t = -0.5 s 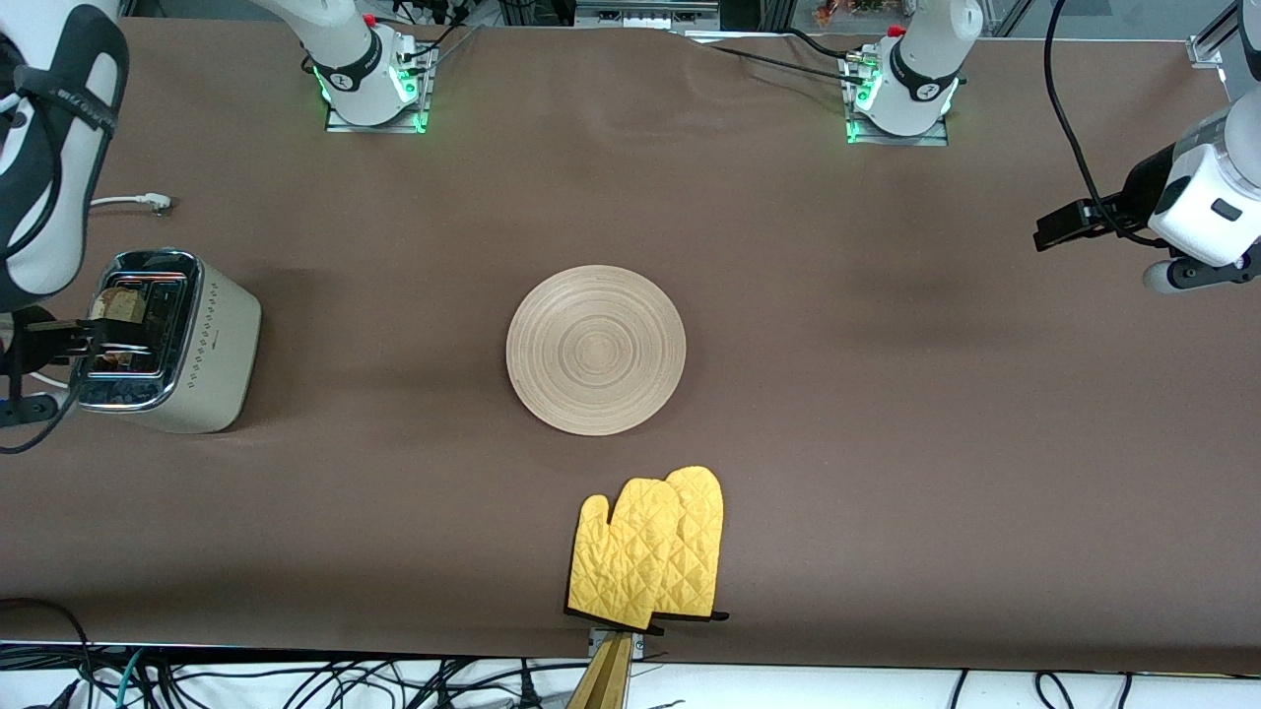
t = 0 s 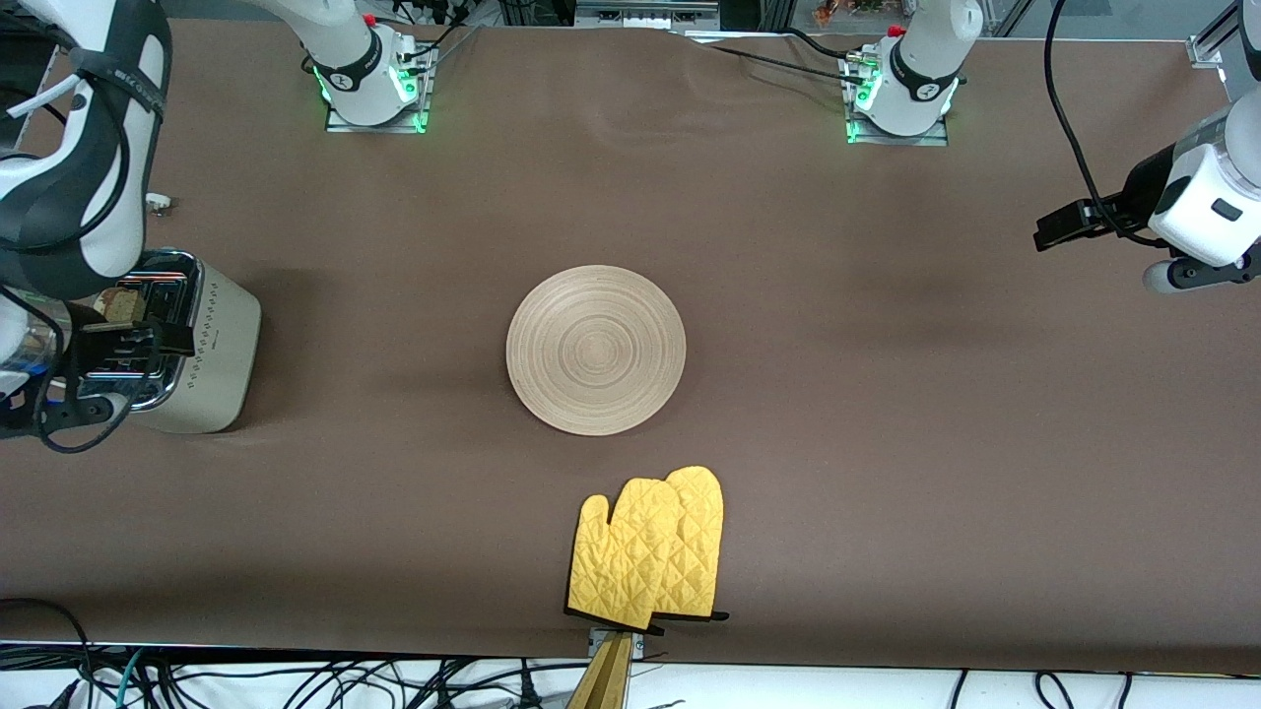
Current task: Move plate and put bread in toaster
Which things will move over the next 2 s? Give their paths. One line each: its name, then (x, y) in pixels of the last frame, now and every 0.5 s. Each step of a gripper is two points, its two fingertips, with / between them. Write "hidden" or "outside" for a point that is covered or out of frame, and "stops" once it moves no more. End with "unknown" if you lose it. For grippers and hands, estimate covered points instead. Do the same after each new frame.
robot's right gripper: (111, 359)/(188, 348) (130, 355)/(206, 344) (83, 336)/(166, 321) (42, 297)/(125, 286) (67, 288)/(146, 286)

